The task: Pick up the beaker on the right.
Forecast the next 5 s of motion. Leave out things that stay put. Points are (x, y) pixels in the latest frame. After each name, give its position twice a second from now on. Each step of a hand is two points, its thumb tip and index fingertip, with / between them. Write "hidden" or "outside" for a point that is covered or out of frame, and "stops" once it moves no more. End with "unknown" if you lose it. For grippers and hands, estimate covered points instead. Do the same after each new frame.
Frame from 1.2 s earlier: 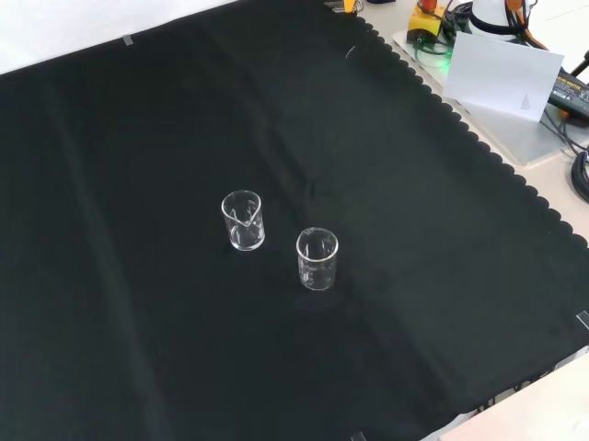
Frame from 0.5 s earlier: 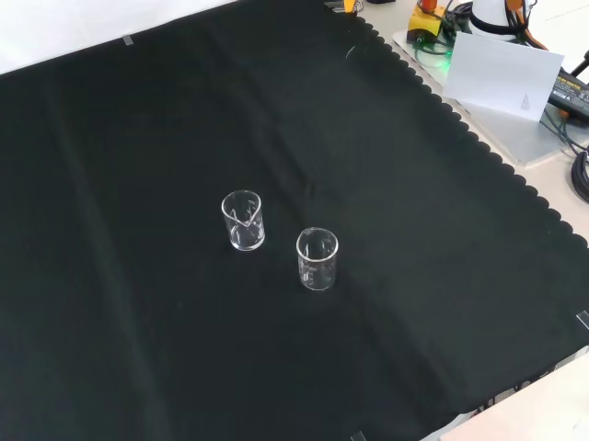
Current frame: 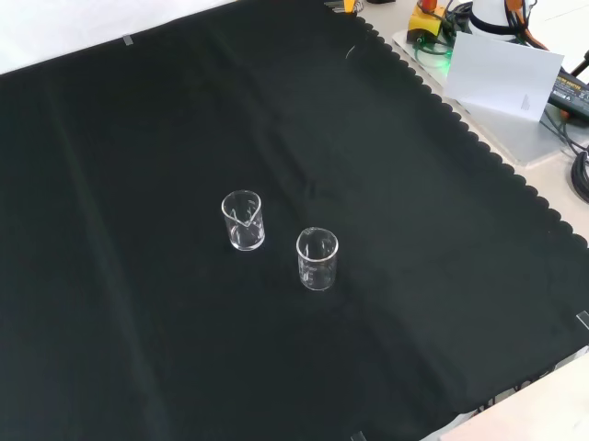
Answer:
white robot hand: outside outside outside outside outside outside (249, 131)/(182, 131) (258, 154)/(191, 161) (268, 173)/(203, 185) (275, 188)/(211, 204) (276, 200)/(212, 218)

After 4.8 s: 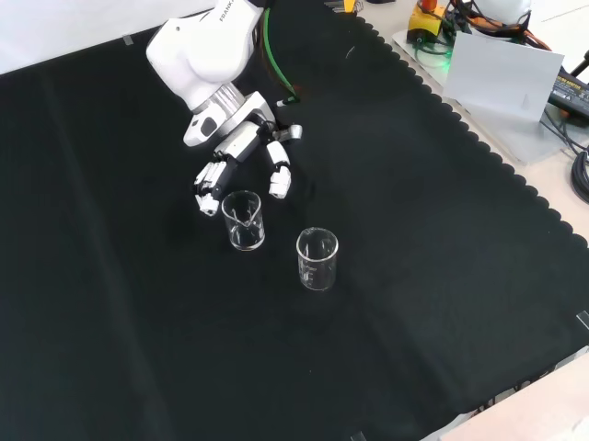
clear glass beaker: (244, 220) (244, 220) (247, 223) (247, 223) (246, 224) (246, 224) (245, 225) (246, 226) (246, 226) (252, 220) (247, 206)
white robot hand: (276, 196)/(212, 213) (276, 206)/(213, 225) (276, 213)/(214, 232) (270, 211)/(207, 229) (269, 215)/(208, 233) (269, 218)/(208, 237) (271, 220)/(210, 241) (273, 220)/(214, 243) (271, 222)/(216, 243) (274, 220)/(233, 237) (271, 208)/(226, 220)

